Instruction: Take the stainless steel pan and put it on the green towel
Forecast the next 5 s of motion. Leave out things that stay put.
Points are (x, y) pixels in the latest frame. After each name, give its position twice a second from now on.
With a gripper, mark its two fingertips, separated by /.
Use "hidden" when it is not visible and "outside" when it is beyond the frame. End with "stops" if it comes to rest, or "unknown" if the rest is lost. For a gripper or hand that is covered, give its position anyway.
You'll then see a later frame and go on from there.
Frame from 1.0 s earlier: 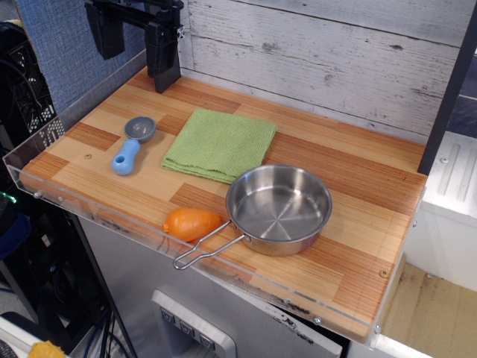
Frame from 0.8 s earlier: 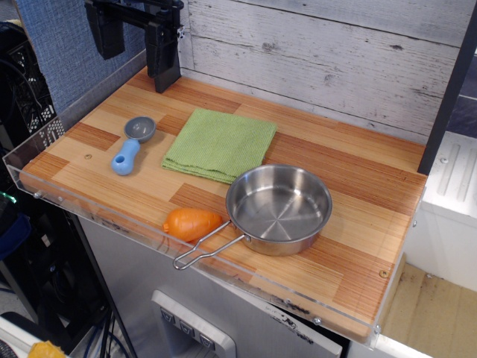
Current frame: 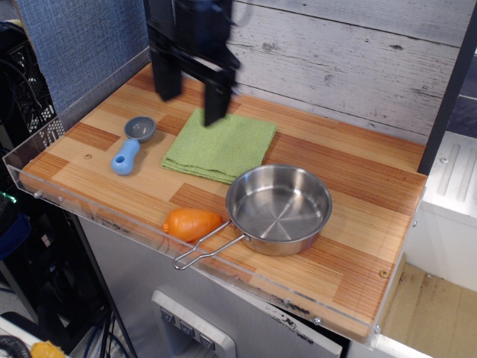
stainless steel pan: (276, 211) (276, 211) (276, 211) (276, 211) (274, 225) (274, 206) (258, 161) (218, 129) (218, 145) stops
black robot gripper: (170, 98)/(212, 123) (199, 131)/(237, 158) (210, 160)/(247, 188) (221, 192)/(250, 218) (231, 207)/(240, 214) (231, 187)/(240, 194) (211, 149)/(221, 156) (176, 120)/(185, 126) (179, 136)/(189, 142) (172, 132)/(188, 139) (151, 101)/(193, 117)

